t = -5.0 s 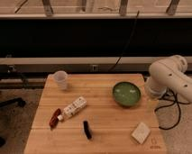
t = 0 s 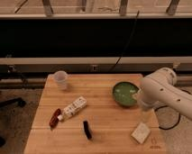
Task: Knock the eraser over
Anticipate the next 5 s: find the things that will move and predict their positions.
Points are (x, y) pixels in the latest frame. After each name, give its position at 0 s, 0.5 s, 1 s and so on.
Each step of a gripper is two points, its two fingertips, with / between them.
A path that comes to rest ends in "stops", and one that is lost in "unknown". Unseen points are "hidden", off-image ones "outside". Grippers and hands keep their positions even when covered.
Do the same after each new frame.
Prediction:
robot's right gripper: (143, 121)/(133, 99) (142, 122)/(132, 99) (141, 122)/(130, 100) (140, 122)/(129, 101) (139, 123)/(128, 101) (138, 123)/(126, 102) (137, 123)/(125, 102) (136, 124)/(124, 102) (135, 124)/(123, 103) (134, 124)/(122, 103) (133, 125)/(121, 104)

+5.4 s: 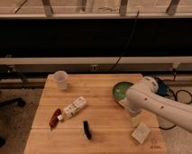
robot's right gripper: (133, 125)/(120, 104) (132, 125)/(119, 104) (131, 125)/(118, 105) (130, 126)/(118, 105) (130, 126)/(117, 106) (129, 126)/(116, 106) (128, 126)/(115, 106) (128, 127)/(114, 107) (127, 127)/(113, 107) (127, 127)/(113, 108) (126, 127)/(112, 108)

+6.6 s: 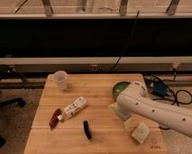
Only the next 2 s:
black eraser: (87, 130) (87, 130) (87, 130) (84, 131) (82, 132)
robot's right gripper: (124, 128)/(110, 109) (121, 131)/(106, 112) (116, 137)/(99, 119) (111, 143)/(93, 126) (102, 148)/(82, 132)

